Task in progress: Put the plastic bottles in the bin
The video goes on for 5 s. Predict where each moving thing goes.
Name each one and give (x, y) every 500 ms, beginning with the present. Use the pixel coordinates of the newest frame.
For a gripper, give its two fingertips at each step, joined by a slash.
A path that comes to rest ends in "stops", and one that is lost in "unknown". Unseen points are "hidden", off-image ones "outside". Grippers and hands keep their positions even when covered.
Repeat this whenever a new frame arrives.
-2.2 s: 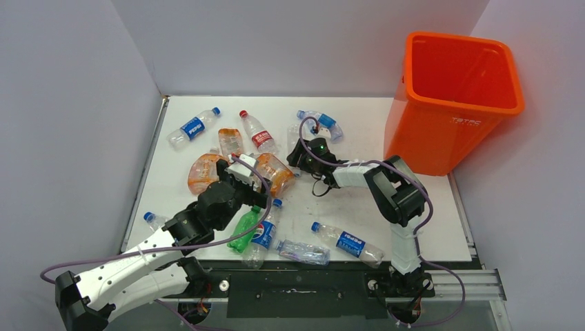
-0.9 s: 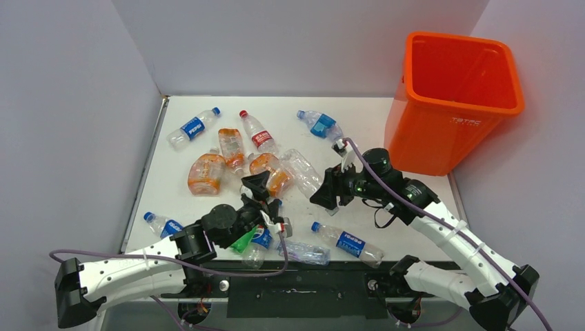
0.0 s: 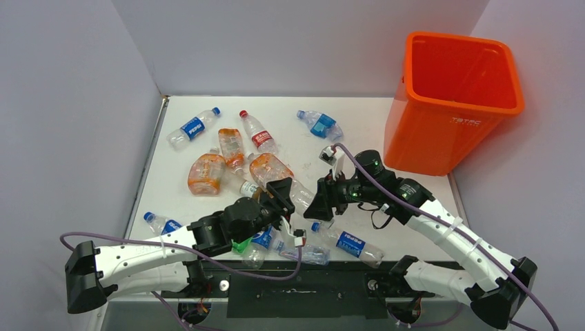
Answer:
clear unlabelled bottle with blue-white cap: (303, 198) (303, 198) (287, 179) (285, 174) (284, 171) (285, 170) (332, 114) (423, 66) (480, 57) hidden hidden
robot's left gripper: (291, 180)/(290, 190) (289, 180)/(290, 190) (281, 184)/(288, 195) (284, 187)/(291, 195) (283, 186)/(290, 195) (282, 187)/(290, 196) (263, 177)/(285, 201) (256, 173)/(281, 194) (244, 171)/(272, 190) stops
robot's right gripper: (305, 215)/(312, 207) (302, 196)/(318, 179) (326, 158)/(345, 140) (289, 162)/(306, 145) (279, 161)/(294, 148) (283, 151)/(289, 147) (337, 85)/(349, 82) (450, 31)/(464, 40) (514, 32)/(521, 44) (454, 8)/(480, 37) (319, 112)/(349, 112)

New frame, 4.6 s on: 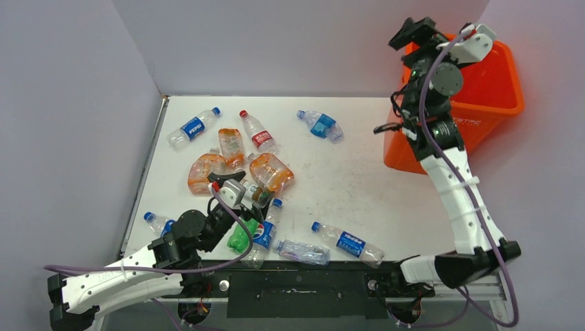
robot's left gripper: (246, 172)/(274, 190) (245, 172)/(273, 190) (250, 174)/(277, 194) (253, 175)/(279, 196) (262, 179)/(287, 201) (320, 217)/(342, 233) (332, 235)/(349, 252) (335, 251)/(340, 257) (329, 231)/(334, 234) (331, 218)/(339, 221) (286, 200)/(310, 208)
robot's right gripper: (411, 19)/(442, 41) (306, 157)/(333, 152) (307, 233)/(330, 221) (308, 231)/(330, 216) (318, 199)/(347, 192) (344, 175)/(373, 180) (350, 193)/(376, 201) (350, 201)/(373, 212) (342, 207)/(363, 220) (343, 209)/(364, 221) (335, 215)/(360, 220)

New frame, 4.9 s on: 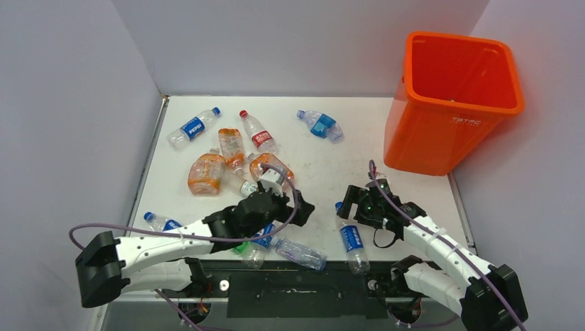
clear bottle with blue label and blue cap: (352, 238) (350, 238) (334, 209) (314, 184) (301, 186) (291, 189) (291, 190) (291, 190) (318, 138) (407, 73) hidden
robot's left gripper: (290, 198)/(314, 206) (278, 206)/(302, 213) (282, 202)/(302, 213) (304, 176)/(319, 201) (308, 183)/(314, 197) (297, 184)/(303, 196) (295, 188)/(301, 200) (295, 190)/(301, 201) (280, 172)/(300, 196) stops
robot's right gripper: (338, 214)/(362, 220) (334, 223)/(350, 223) (320, 179)/(329, 177) (315, 166)/(315, 160) (299, 174)/(299, 165) (299, 155)/(315, 138) (283, 159)/(303, 145) (286, 161)/(293, 155) (309, 118)/(319, 112) (452, 21)/(467, 29) (482, 26)/(492, 36)

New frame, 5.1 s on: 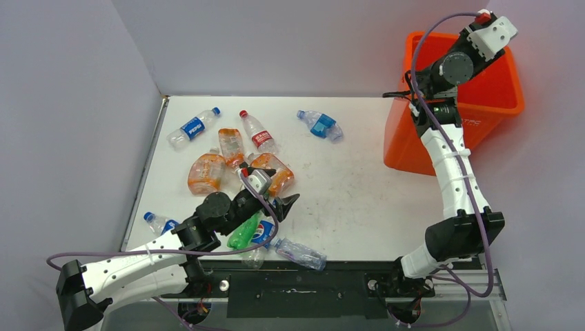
wide orange-labelled bottle with white cap: (271, 173) (271, 173) (271, 173) (271, 173) (271, 173) (267, 172) (268, 174) (276, 173) (283, 172) (287, 172) (288, 174)
robot's left gripper: (276, 170)/(299, 193) (275, 170)/(298, 192) (258, 164)/(285, 181) (249, 158)/(277, 174) (245, 162)/(273, 176) (246, 163)/(275, 177) (236, 160)/(262, 158) (248, 181)/(272, 175) (265, 178)/(280, 175) (271, 185)/(284, 184) (265, 183)/(280, 182)
robot's right gripper: (487, 36)/(496, 46) (412, 25)/(445, 48) (327, 95)/(359, 92) (295, 206)/(316, 198) (282, 166)/(302, 165) (272, 168)/(289, 166) (276, 167)/(293, 167) (276, 171)/(294, 171) (289, 186)/(307, 187) (293, 154)/(312, 156) (287, 165)/(305, 166)

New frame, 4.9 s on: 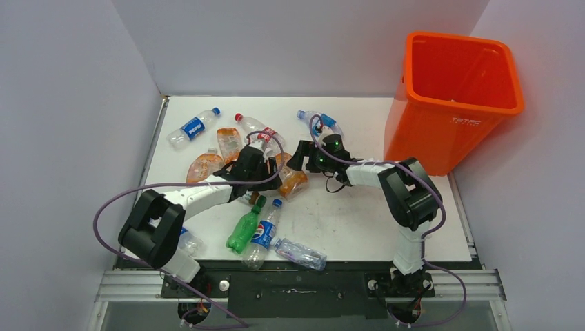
wide orange-labelled bottle with white cap: (288, 174) (289, 177) (290, 179) (295, 166) (293, 166) (287, 159) (284, 170) (284, 173) (284, 175) (329, 124) (388, 61)
robot's left gripper: (265, 184)/(280, 183) (270, 180)/(280, 179) (262, 173)/(283, 170) (267, 165)/(282, 168) (285, 164)/(292, 175) (283, 160)/(289, 169) (277, 168)/(286, 180) (279, 169)/(288, 182) (276, 168)/(290, 187) (256, 156)/(281, 178) (244, 153)/(273, 168)
robot's right gripper: (287, 164)/(305, 165) (282, 174)/(297, 176) (290, 180)/(300, 181) (301, 171)/(308, 167) (299, 173)/(303, 166) (305, 170)/(320, 156) (302, 143)/(326, 128) (278, 157)/(297, 145) (282, 149)/(291, 144) (332, 99)/(345, 96) (412, 27)/(427, 33)

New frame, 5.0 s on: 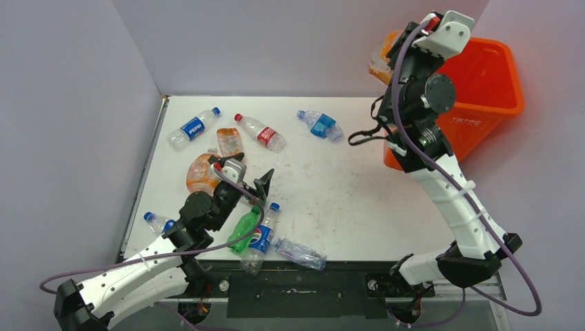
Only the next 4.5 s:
wide orange-labelled bottle with white cap: (392, 57) (458, 42) (452, 69) hidden hidden hidden hidden hidden hidden hidden
crumpled bluish clear bottle: (300, 253) (300, 253) (300, 253) (300, 253) (300, 253) (300, 254) (300, 255) (302, 244) (306, 223) (310, 203)
robot's left gripper: (244, 153)/(273, 168) (237, 153)/(267, 163) (230, 153)/(261, 160) (231, 154)/(262, 161) (222, 152)/(254, 159) (231, 155)/(262, 165) (233, 156)/(264, 167) (234, 156)/(264, 167) (251, 154)/(277, 173) (294, 181)/(301, 210)
robot's right gripper: (416, 26)/(431, 32) (514, 7)/(521, 21) (478, 51)/(492, 74) (396, 23)/(423, 45) (293, 181)/(317, 172) (284, 260)/(302, 237) (280, 256)/(297, 232) (284, 247)/(291, 238) (306, 196)/(317, 191) (313, 180)/(321, 176)

